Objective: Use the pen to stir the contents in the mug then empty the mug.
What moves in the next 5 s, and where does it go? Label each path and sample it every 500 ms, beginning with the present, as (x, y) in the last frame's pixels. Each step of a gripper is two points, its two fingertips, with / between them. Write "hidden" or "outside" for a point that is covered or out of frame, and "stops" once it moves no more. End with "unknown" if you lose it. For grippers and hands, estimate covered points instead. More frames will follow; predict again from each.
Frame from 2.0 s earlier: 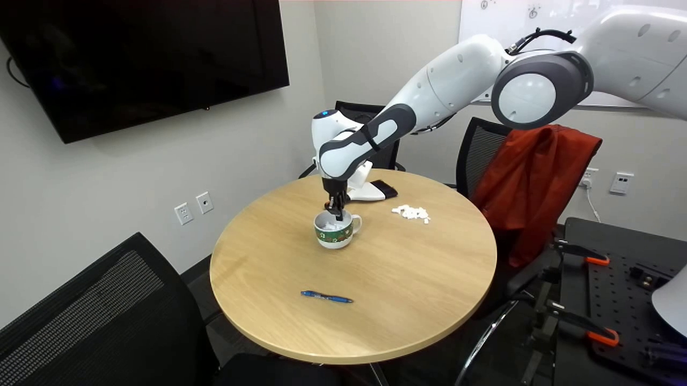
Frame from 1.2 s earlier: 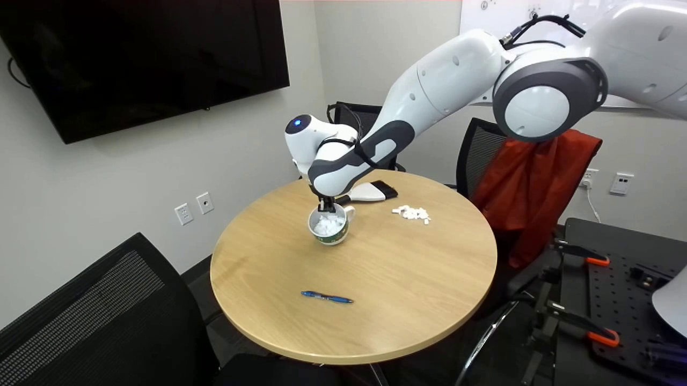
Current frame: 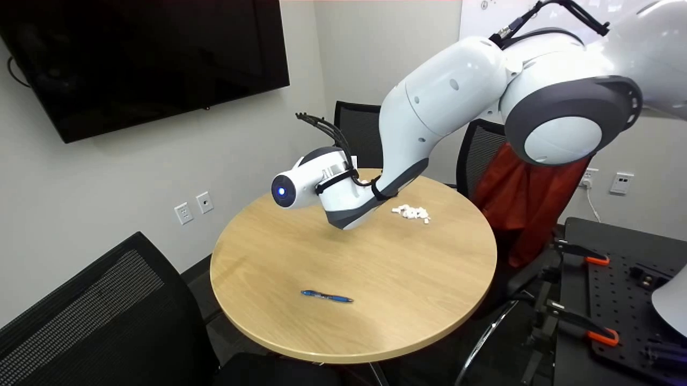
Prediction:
green and white mug: (349, 199) (363, 190) (366, 192) (367, 194) (369, 185) (369, 181) (369, 179) (367, 180) (353, 186) (340, 192) (326, 201)
white marshmallow-like pieces: hidden hidden hidden (368, 199) (370, 198) (366, 209) (361, 224) (357, 235) stops
gripper: (344, 183)/(344, 186) (355, 172)/(356, 174) (358, 175)/(359, 178) (358, 177)/(359, 180) (357, 170)/(359, 172) (356, 167)/(358, 169) (353, 164)/(355, 166) (355, 166)/(357, 168) (345, 170)/(346, 173) (335, 174)/(335, 177) (328, 181)/(328, 185)

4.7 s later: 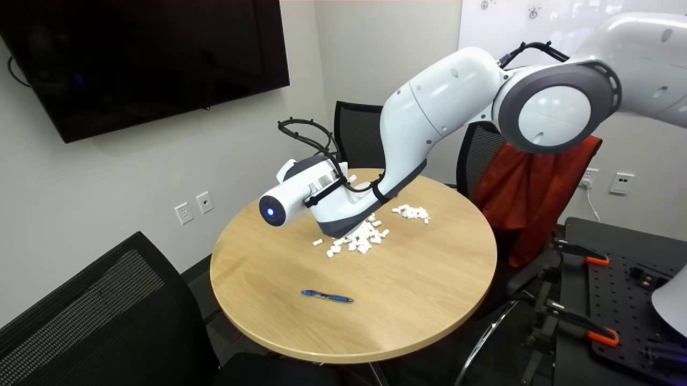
green and white mug: (335, 195) (319, 206) (303, 219) (294, 234) (290, 249) (289, 252) (278, 269) (279, 277) (285, 277) stops
gripper: (333, 176)/(333, 179) (323, 186)/(322, 189) (311, 199)/(310, 202) (301, 216)/(300, 219) (296, 232)/(295, 235) (295, 233)/(294, 236) (283, 253)/(282, 255) (286, 258)/(285, 261) (300, 256)/(297, 263) (299, 244)/(290, 265) (294, 219)/(285, 245)

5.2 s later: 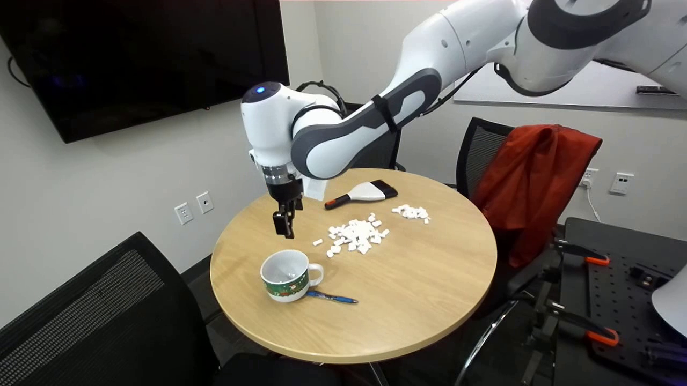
gripper: (297, 211)/(289, 237) (325, 188)/(322, 209) (341, 176)/(339, 197) (346, 173)/(347, 194) (355, 156)/(362, 175) (357, 151)/(365, 171) (362, 141)/(376, 156) (362, 155)/(377, 166) (360, 156)/(375, 168) (361, 160)/(376, 171) (358, 170)/(372, 181)

